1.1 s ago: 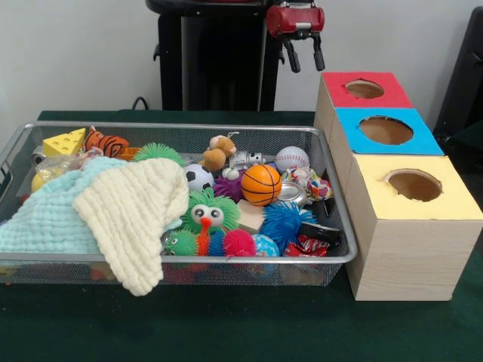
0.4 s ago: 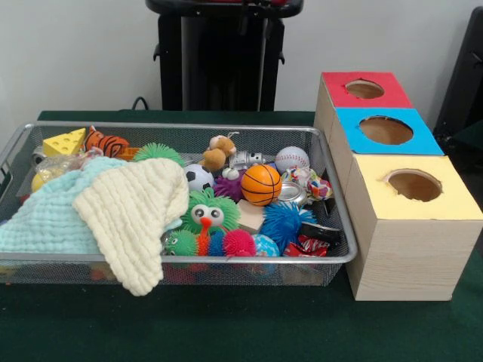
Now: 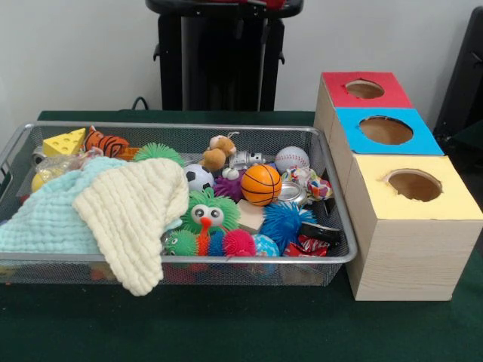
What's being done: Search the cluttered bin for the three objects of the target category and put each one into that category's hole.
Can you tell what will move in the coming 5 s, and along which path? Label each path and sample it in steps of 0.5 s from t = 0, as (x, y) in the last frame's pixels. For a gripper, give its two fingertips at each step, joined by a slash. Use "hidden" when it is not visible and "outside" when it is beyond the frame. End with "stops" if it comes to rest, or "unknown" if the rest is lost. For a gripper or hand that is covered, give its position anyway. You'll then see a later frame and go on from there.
gripper: (261, 42)/(240, 38) (267, 49)/(246, 46) (280, 47)/(259, 44) (278, 30)/(259, 28) (291, 39)/(272, 37) (302, 48)/(283, 47) (290, 54)/(270, 52) (271, 56)/(252, 53) (265, 67)/(246, 65) (265, 83)/(245, 80) (265, 100)/(244, 96)

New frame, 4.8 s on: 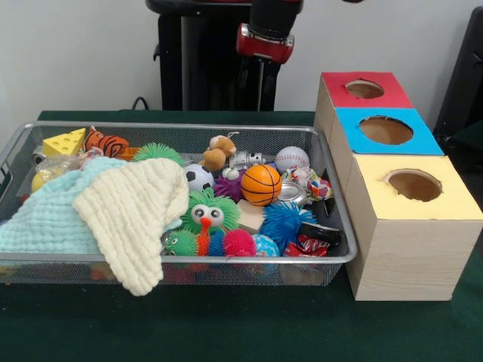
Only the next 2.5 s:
gripper: (264, 93)/(244, 88) (267, 112)/(246, 108) (269, 127)/(247, 126) (271, 118)/(247, 117) (277, 88)/(251, 87) (292, 86)/(263, 85)

